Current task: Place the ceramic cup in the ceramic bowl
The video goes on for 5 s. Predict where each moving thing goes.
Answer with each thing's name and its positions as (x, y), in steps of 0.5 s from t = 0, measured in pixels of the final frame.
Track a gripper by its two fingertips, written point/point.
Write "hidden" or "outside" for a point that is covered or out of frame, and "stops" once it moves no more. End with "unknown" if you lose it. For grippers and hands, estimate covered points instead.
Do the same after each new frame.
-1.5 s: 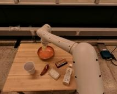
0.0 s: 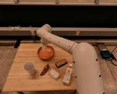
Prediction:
pale grey cup: (30, 68) (30, 68) (30, 68) (30, 68) (30, 68) (29, 67) (29, 66) (29, 64) (28, 61) (31, 55) (35, 51)
robot's right gripper: (43, 52)/(48, 42) (43, 52)/(48, 42) (41, 52)/(45, 43) (33, 60)/(36, 48) (26, 65)/(28, 53) (27, 68)/(28, 56) (27, 67)/(28, 57) (28, 64)/(29, 61) (28, 58)/(28, 57) (32, 52)/(32, 51) (35, 48)/(35, 47)

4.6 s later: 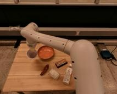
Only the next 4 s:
pale grey cup: (32, 54) (35, 50) (39, 48) (39, 49) (40, 49) (41, 50) (43, 50) (44, 52) (46, 53)
robot's right gripper: (33, 51)/(33, 50) (36, 47)/(36, 46) (40, 46)/(40, 45) (40, 46)/(41, 46) (41, 47)/(41, 46) (43, 48)/(44, 46) (42, 51)/(47, 43) (42, 51)/(47, 42) (42, 50)/(48, 41)

